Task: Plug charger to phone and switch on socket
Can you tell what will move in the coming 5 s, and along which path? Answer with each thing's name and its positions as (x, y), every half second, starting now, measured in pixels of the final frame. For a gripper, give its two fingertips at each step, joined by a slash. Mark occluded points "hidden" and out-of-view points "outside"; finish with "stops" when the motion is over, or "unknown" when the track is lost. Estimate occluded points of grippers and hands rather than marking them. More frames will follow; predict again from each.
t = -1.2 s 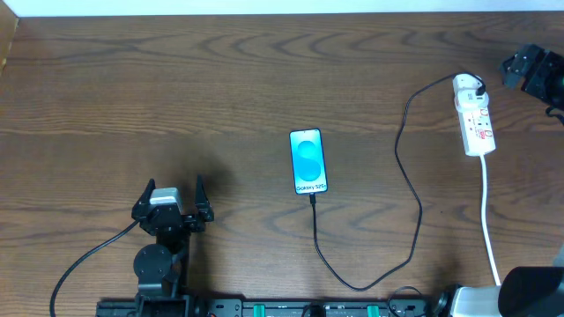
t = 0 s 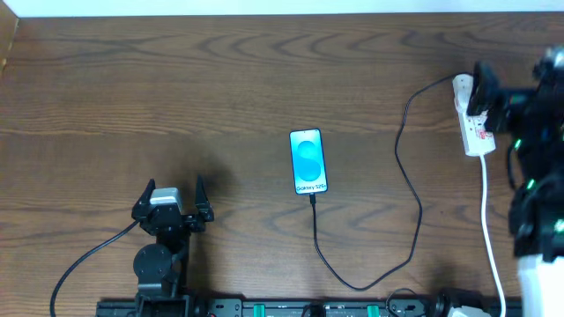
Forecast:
robot's right gripper: (478, 69)/(542, 67) (435, 165)/(487, 164) (433, 177)/(486, 176) (424, 179)/(476, 173) stops

